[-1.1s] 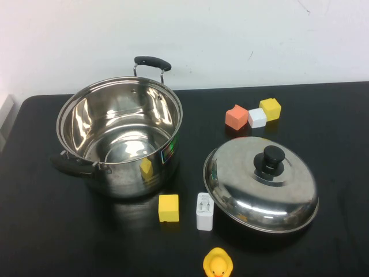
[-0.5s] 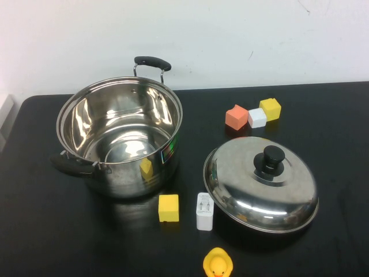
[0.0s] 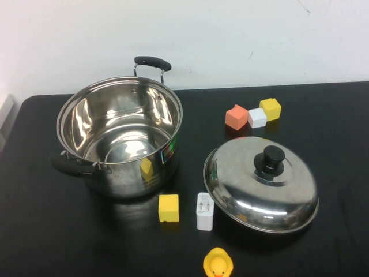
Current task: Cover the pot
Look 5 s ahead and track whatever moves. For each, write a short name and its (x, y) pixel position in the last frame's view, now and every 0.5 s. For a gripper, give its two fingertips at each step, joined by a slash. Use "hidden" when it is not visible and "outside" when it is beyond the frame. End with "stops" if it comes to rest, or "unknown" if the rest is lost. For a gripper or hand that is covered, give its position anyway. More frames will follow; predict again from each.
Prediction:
steel lid with black knob: (261, 184) (261, 184) (261, 184) (261, 184) (261, 184) (261, 184) (268, 187) (268, 170) (262, 139) (191, 99) (135, 91)
robot's right gripper: outside outside outside outside (307, 82)/(336, 70) (264, 131)/(287, 121) (265, 154)/(288, 148) (265, 163)/(280, 159) (262, 118)/(278, 108) (175, 62)/(189, 48) (110, 57)/(122, 47)

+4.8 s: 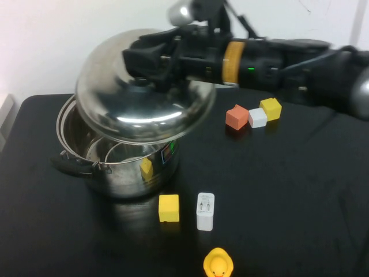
steel lid with black knob: (146, 87) (119, 99) (122, 109) (120, 118) (120, 124) stops
robot's right gripper: (126, 55)/(139, 43) (102, 68)/(114, 60) (105, 82)/(117, 74) (102, 94)/(113, 86) (102, 97)/(112, 88) (134, 58)/(139, 56) outside outside outside outside outside

